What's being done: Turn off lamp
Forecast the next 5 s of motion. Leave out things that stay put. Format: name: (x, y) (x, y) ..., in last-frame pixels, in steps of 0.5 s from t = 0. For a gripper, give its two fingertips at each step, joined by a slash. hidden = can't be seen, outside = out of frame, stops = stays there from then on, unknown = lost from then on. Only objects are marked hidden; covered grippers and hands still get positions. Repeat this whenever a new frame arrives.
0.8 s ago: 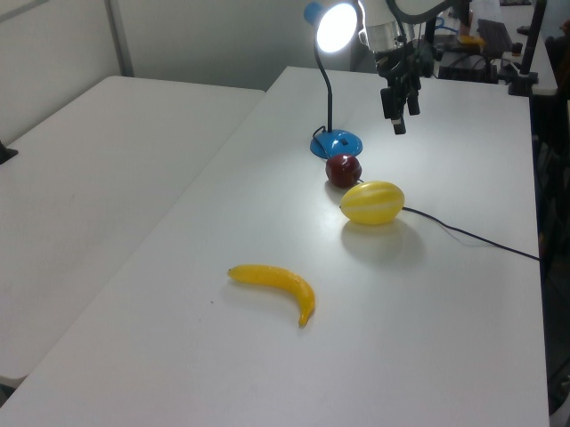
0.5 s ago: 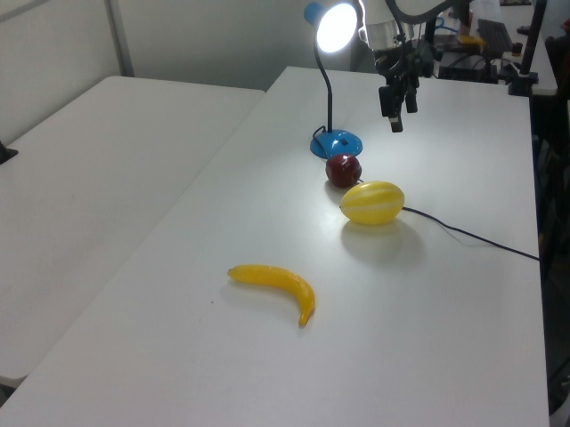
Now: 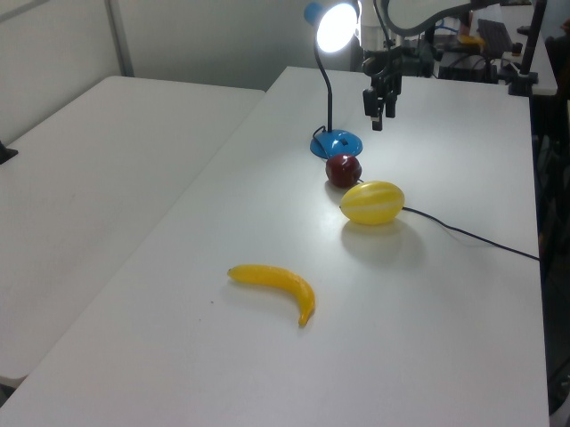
gripper: (391, 119)/(378, 131) (364, 126)/(363, 126) (354, 128)/(354, 128) (349, 132)/(349, 132) (349, 136)/(349, 136) (347, 140)/(347, 141) (347, 142)/(347, 142) (348, 142)/(347, 142) (350, 146)/(350, 146) (353, 149)/(353, 149) (367, 156)/(366, 157)

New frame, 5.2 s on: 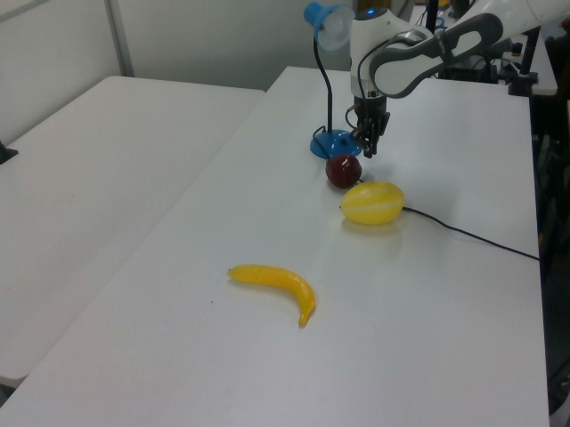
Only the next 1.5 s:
gripper: (372, 156)/(369, 158) (390, 146)/(377, 160) (417, 113)/(404, 133) (434, 102)/(422, 121)

